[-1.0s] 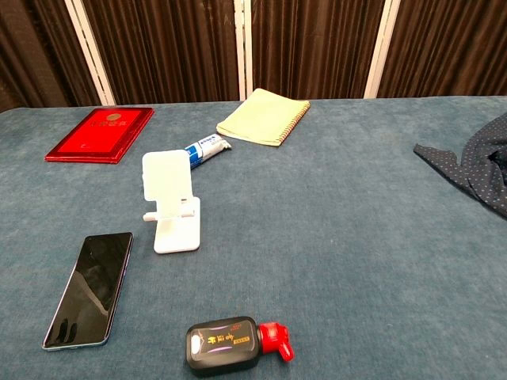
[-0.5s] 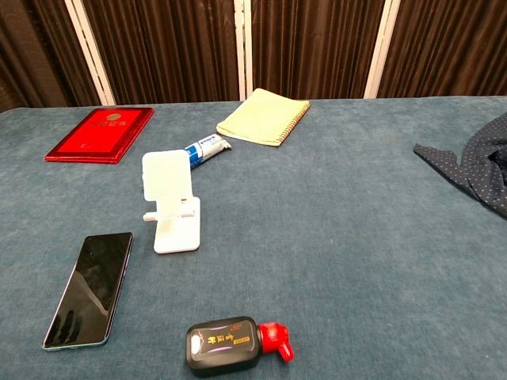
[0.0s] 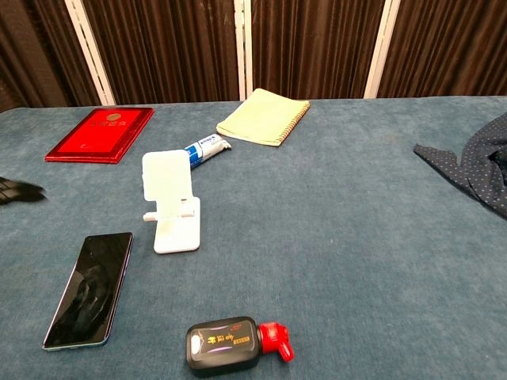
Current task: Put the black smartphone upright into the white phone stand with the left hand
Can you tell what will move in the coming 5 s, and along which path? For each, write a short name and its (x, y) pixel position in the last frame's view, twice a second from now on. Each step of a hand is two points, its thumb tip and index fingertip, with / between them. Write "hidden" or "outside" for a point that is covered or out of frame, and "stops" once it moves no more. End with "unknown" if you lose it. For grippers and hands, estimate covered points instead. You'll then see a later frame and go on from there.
black smartphone: (91, 291) (91, 291) (92, 290) (98, 286) (107, 281) (109, 279) (109, 279) (109, 279) (109, 279) (105, 283) (95, 282)
left robot hand: (0, 281)/(46, 197) (21, 332)/(112, 245) (46, 332)/(138, 253) (64, 334)/(156, 258) (93, 326)/(180, 247) (63, 316)/(155, 244) (55, 312)/(142, 254) (66, 306)/(147, 262) (77, 307)/(156, 266) (80, 307)/(143, 276) (74, 309)/(134, 275)

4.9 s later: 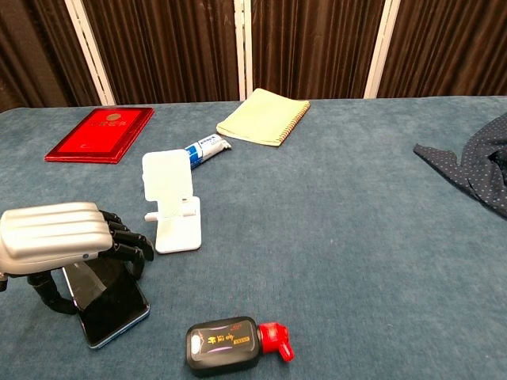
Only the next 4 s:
black smartphone: (98, 284) (81, 275) (104, 188) (143, 159) (154, 140) (156, 151) (162, 158) stops
left robot hand: (77, 310)/(136, 278) (63, 305)/(123, 264) (84, 208)/(143, 177) (117, 172)/(185, 161) (127, 156)/(195, 150) (129, 165)/(196, 161) (135, 171)/(204, 169) (132, 170)/(232, 177) (113, 128)/(205, 89)

